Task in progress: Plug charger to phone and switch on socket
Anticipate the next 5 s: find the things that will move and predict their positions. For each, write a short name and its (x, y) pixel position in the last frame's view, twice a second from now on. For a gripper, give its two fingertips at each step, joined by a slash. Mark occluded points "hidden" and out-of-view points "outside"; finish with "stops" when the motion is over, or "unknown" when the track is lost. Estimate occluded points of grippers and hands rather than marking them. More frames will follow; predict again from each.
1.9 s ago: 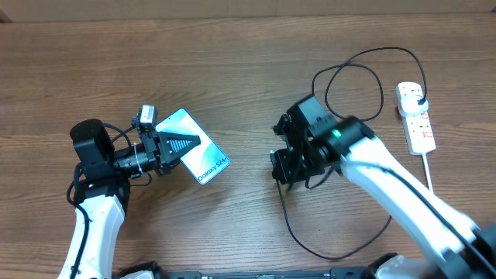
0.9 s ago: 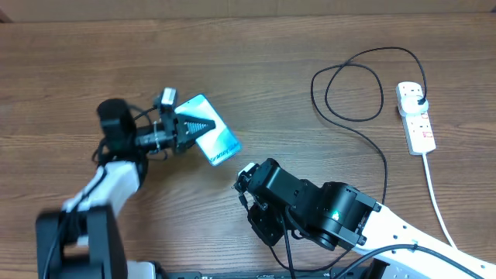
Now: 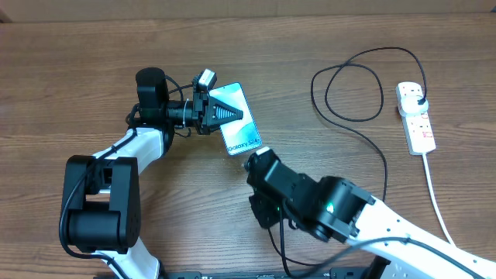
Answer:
black charger cable plug: (253, 179) (252, 169) (249, 169) (249, 168) stops
robot's right gripper: (260, 199)/(260, 199) (258, 188)/(258, 188) (256, 185)/(256, 185) (257, 184)/(257, 184) (258, 184)/(258, 184) (263, 179)/(263, 179) (258, 184)/(258, 184) (258, 182)/(258, 182) stops

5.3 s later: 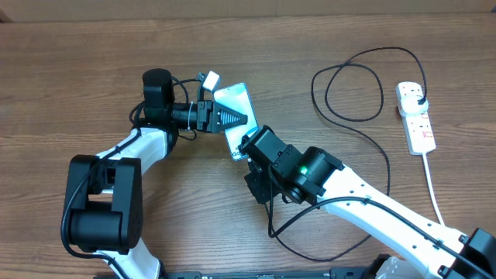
Galaxy smartphone with blue screen: (237, 121) (237, 121) (237, 122) (237, 122) (237, 122) (238, 123) (239, 123) (233, 121) (211, 115) (191, 110) (192, 111)
black charger cable plug: (251, 164) (251, 165) (251, 166) (253, 166) (253, 166) (253, 166) (252, 166) (249, 165) (241, 163) (234, 162) (240, 164)
robot's left gripper: (246, 119)/(246, 119) (246, 119)/(246, 119) (246, 120)/(246, 120) (246, 120)/(246, 120) (246, 120)/(246, 120) (246, 120)/(246, 120) (248, 122)/(248, 122) (235, 115)/(235, 115) (197, 106)/(197, 105) stops
robot's right gripper: (258, 180)/(258, 180) (258, 180)/(258, 180) (260, 179)/(260, 179) (260, 178)/(260, 178) (260, 178)/(260, 178) (260, 177)/(260, 177) (257, 177)/(257, 177) (251, 181)/(262, 173) (247, 193)/(266, 178) (250, 191)/(261, 182) (254, 188)/(254, 188)

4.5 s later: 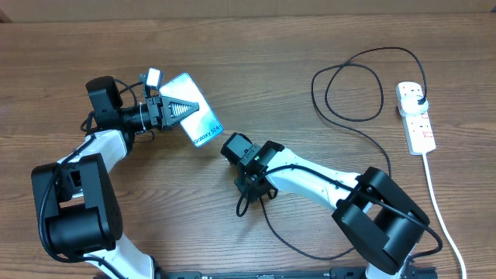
Galaxy smartphone with blue screen: (191, 110) (192, 111) (193, 112) (211, 117) (222, 121) (225, 123) stops
black charger cable plug: (234, 162) (240, 164) stops
robot's left gripper: (198, 106)/(198, 106) (198, 107)/(198, 107) (199, 108)/(199, 108) (230, 118)/(230, 118) (231, 118)/(231, 118) (233, 119)/(233, 119) stops

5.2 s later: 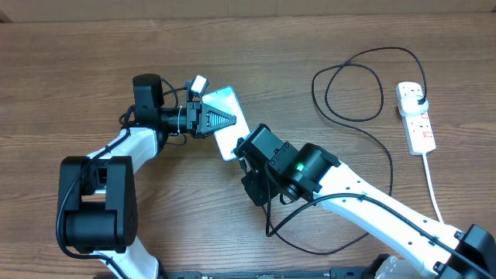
robot's right gripper: (254, 186)/(254, 185) (253, 185)/(253, 185) (254, 184)/(254, 184) (254, 184)/(254, 184) (253, 184)/(253, 184) (252, 183)/(252, 183) (254, 174)/(254, 174) (253, 169)/(253, 169) (250, 165)/(254, 162) (248, 183)/(260, 177) (246, 174)/(256, 170)

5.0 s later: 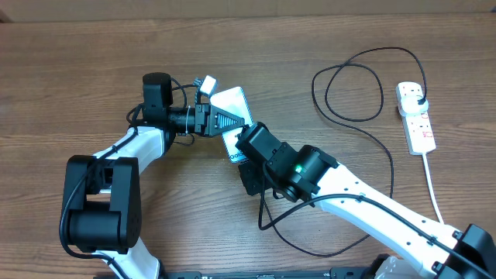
Galaxy smartphone with blue screen: (233, 125) (233, 124) (231, 121) (232, 120) (249, 125) (274, 133) (250, 137) (237, 142) (236, 149) (237, 151) (239, 152)
black charger cable plug: (248, 164) (247, 164) (246, 162) (247, 161) (262, 166) (284, 173) (258, 173) (242, 177) (240, 182) stops
robot's left gripper: (243, 122)/(243, 122) (243, 122)/(243, 122) (242, 121)/(242, 120) (241, 116)/(241, 116) (251, 124)/(251, 124) (306, 132)/(306, 132) (254, 127)/(254, 127) (235, 138)/(236, 138) (237, 148)/(241, 147) (240, 149)/(243, 149) (238, 150)/(244, 150)
robot's right gripper: (246, 174)/(257, 169) (252, 175)/(253, 175) (251, 171)/(251, 171) (245, 168)/(251, 164) (231, 166)/(268, 146) (310, 156)/(361, 147) (346, 147)/(403, 151) (308, 140)/(360, 143) (288, 154)/(337, 155) (276, 138)/(324, 141) (259, 126)/(305, 130)

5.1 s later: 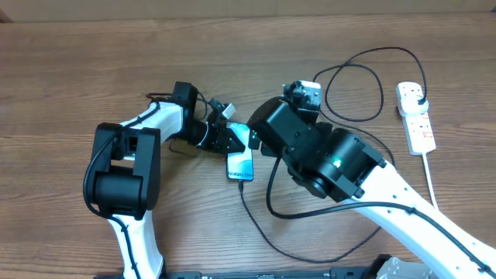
robot's left gripper: (237, 148)/(244, 148) (231, 143)/(244, 143) (225, 141)/(247, 141) (192, 127)/(220, 125) (155, 109)/(200, 125) (107, 180)/(159, 177) (103, 183)/(155, 178) (103, 183)/(155, 178) (103, 183)/(155, 178) (99, 187)/(152, 182) (61, 243)/(120, 230)
robot's right gripper: (262, 124)/(308, 130) (297, 127)/(341, 143) (300, 119)/(333, 133) (374, 124)/(379, 127) (457, 113)/(458, 115) (443, 124)/(443, 124) (435, 117)/(435, 117) (427, 115)/(427, 115) (423, 116)/(423, 116) (419, 125)/(419, 125) (481, 68)/(481, 68)

